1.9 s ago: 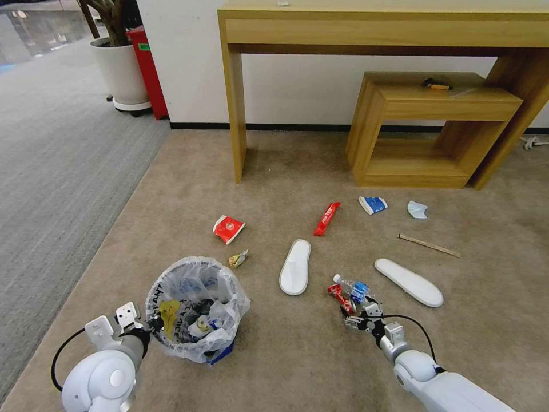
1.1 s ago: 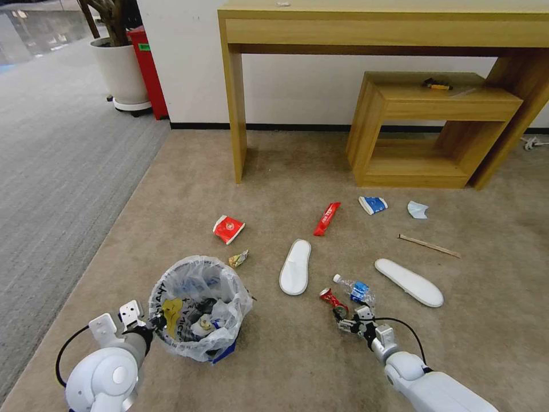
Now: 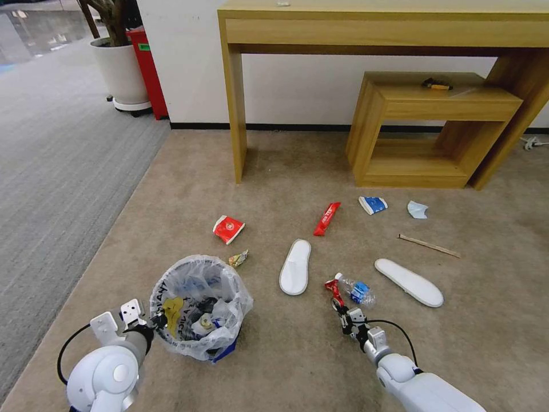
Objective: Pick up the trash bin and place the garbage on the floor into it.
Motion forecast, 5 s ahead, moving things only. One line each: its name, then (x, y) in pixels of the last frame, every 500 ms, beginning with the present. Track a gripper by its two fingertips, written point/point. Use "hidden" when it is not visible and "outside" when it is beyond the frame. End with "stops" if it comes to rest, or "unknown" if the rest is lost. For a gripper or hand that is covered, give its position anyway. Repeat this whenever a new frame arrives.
crushed red can: (335, 294) (335, 281) (325, 248) (283, 229) (229, 242) (210, 265) (203, 288) (225, 316) (225, 320) stops
robot's right gripper: (340, 305)/(337, 306) (342, 293)/(341, 293) (331, 262)/(330, 263) (295, 243)/(295, 244) (243, 259)/(242, 260) (218, 283)/(218, 285) (220, 293)/(219, 296) (223, 281)/(212, 303) (262, 230)/(238, 252) (318, 238)/(294, 253) (357, 263)/(332, 276)

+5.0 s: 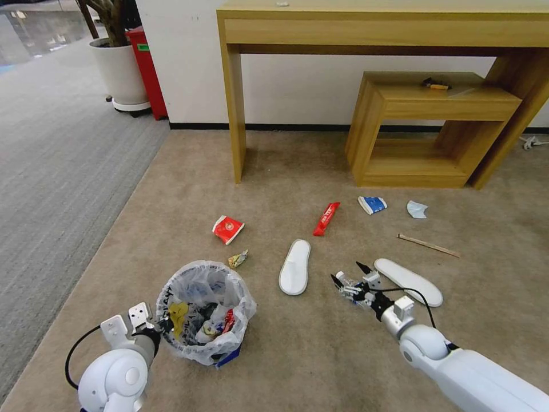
clear plastic bottle with blue label: (356, 290) (356, 290) (357, 293) (357, 293) (357, 293) (357, 293) (358, 293) (354, 293) (352, 291) (335, 273) (302, 256)
robot's right gripper: (358, 265)/(333, 278) (360, 267)/(335, 281) (361, 268)/(336, 283) (379, 293)/(353, 304) (385, 301)/(359, 311) (386, 299)/(360, 308) (377, 294)/(355, 301) (368, 298)/(353, 303) (363, 298)/(358, 300) (346, 279)/(342, 281) (320, 261)/(316, 265)

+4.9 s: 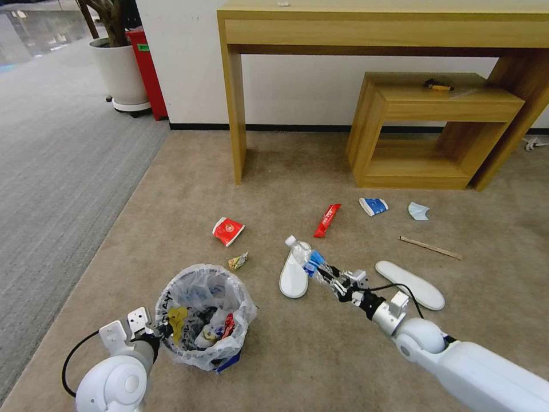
clear plastic bottle with blue label: (309, 259) (274, 245) (221, 254) (197, 270) (191, 284) (187, 307) (203, 331) stops
robot's right gripper: (324, 267)/(320, 270) (293, 251)/(289, 256) (240, 252)/(236, 258) (218, 267)/(215, 273) (213, 285)/(210, 291) (214, 284)/(204, 304) (234, 247)/(213, 275) (307, 228)/(282, 241) (330, 247)/(305, 255) (314, 268)/(289, 275) (300, 270)/(276, 275)

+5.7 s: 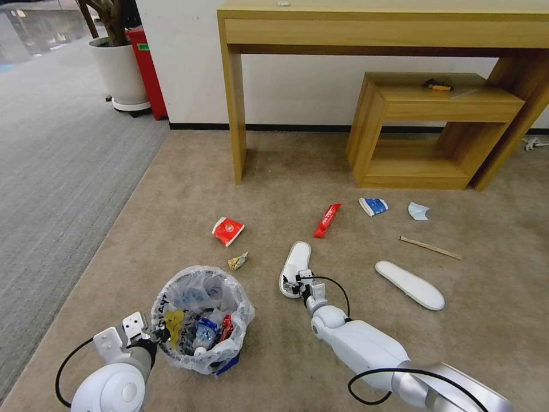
blue trash bin with plastic liner: (202, 320) (202, 319) (202, 318) (203, 318) (202, 318) (202, 319) (205, 316) (206, 315) (208, 313) stops
crushed red can: (226, 328) (226, 326) (226, 325) (227, 325) (226, 326) (225, 326) (229, 324) (231, 322) stops
clear plastic bottle with blue label: (206, 333) (205, 331) (206, 330) (206, 330) (206, 331) (205, 332) (208, 329) (210, 327) stops
white slipper: (295, 270) (295, 270) (296, 270) (299, 270) (300, 268) (296, 257) (283, 234) (244, 240) (205, 247) (177, 258) (174, 271)
robot's left gripper: (165, 325)/(165, 325) (164, 323)/(165, 323) (165, 323)/(166, 323) (165, 322)/(165, 322) (164, 323)/(165, 323) (165, 325)/(165, 325) (168, 322)/(168, 322) (168, 321)/(168, 321) (170, 318)/(170, 318) (171, 315)/(171, 315) (172, 313)/(172, 313)
robot's right gripper: (307, 271)/(284, 276) (306, 270)/(285, 275) (310, 274)/(291, 277) (306, 274)/(301, 275) (305, 276)/(304, 276) (300, 263)/(300, 263) (293, 237)/(293, 237) (264, 233)/(263, 233) (219, 246)/(219, 246) (202, 271)/(202, 271) (195, 284)/(194, 284)

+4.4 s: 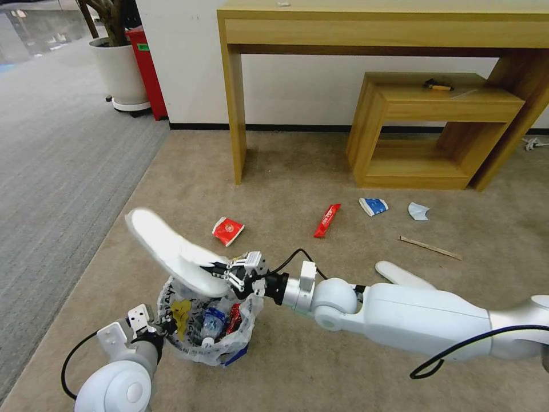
white slipper: (178, 254) (173, 270) (178, 278) (180, 288) (194, 306) (202, 317) (203, 320) (204, 318) (204, 316) stops
robot's right gripper: (203, 268)/(203, 268) (194, 282)/(194, 282) (201, 288)/(200, 290) (209, 278)/(198, 299) (220, 266)/(201, 300) (252, 210)/(227, 233) (347, 221)/(321, 237) (382, 235)/(354, 249) (393, 225)/(362, 239) (393, 223)/(361, 237) (389, 227)/(359, 242)

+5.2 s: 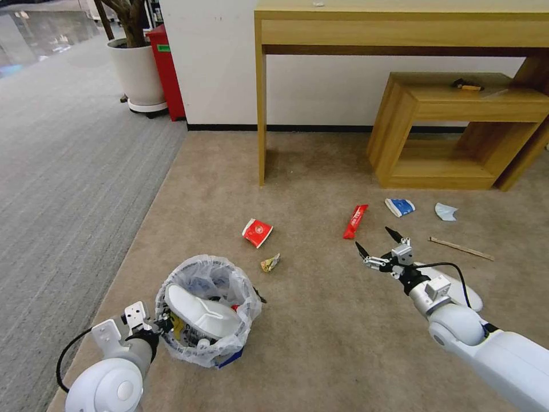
crushed red can: (233, 318) (234, 318) (235, 318) (234, 318) (233, 316) (235, 312) (233, 311) (234, 310) (237, 309) stops
robot's right gripper: (386, 229)/(356, 244) (381, 229)/(352, 244) (364, 243)/(338, 259) (324, 268)/(303, 282) (315, 271)/(294, 281) (302, 275)/(281, 282) (279, 276)/(259, 281) (289, 284)/(269, 290) (282, 283)/(263, 287) (284, 286)/(265, 289) (283, 291)/(265, 293)

